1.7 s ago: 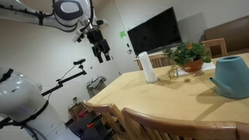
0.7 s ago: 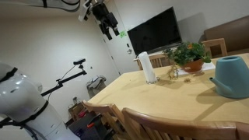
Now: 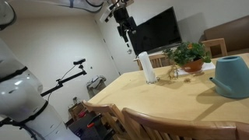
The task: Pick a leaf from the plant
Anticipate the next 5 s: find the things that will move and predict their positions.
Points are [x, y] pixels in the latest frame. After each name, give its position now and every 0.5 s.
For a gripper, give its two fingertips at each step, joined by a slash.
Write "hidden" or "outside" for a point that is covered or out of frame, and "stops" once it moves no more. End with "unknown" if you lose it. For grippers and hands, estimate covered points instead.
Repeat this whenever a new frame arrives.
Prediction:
gripper: [135, 38]/[128, 42] [134, 40]/[126, 43] [128, 41]/[121, 44] [129, 41]/[121, 44] [136, 32]/[128, 36] [145, 32]/[137, 35] [150, 36]/[142, 39] [153, 38]/[144, 41] stops

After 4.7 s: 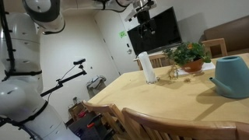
gripper: [153, 38]/[145, 41] [155, 41]/[146, 43] [159, 45]/[151, 46] [162, 46]/[153, 48] [162, 48]/[153, 49] [166, 48]/[157, 49] [170, 45]/[161, 47] [170, 45]/[161, 47] [170, 47]/[161, 48] [170, 49]/[161, 51] [170, 52]/[161, 53]

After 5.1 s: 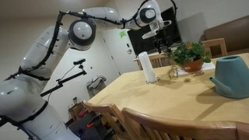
gripper: [170, 52]/[161, 53] [169, 53]/[161, 54] [166, 55]/[164, 55] [165, 55]/[165, 55] [165, 54]/[165, 54] [164, 56]/[164, 56] [164, 59]/[164, 59] [162, 62]/[162, 63] [159, 62]/[159, 62] [155, 62]/[155, 62] [154, 62]/[154, 62]

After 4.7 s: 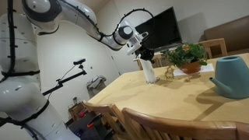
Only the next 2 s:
gripper: [154, 63]/[154, 63] [155, 62]/[155, 62] [160, 60]/[160, 60] [163, 59]/[161, 60] [164, 59]/[158, 60]

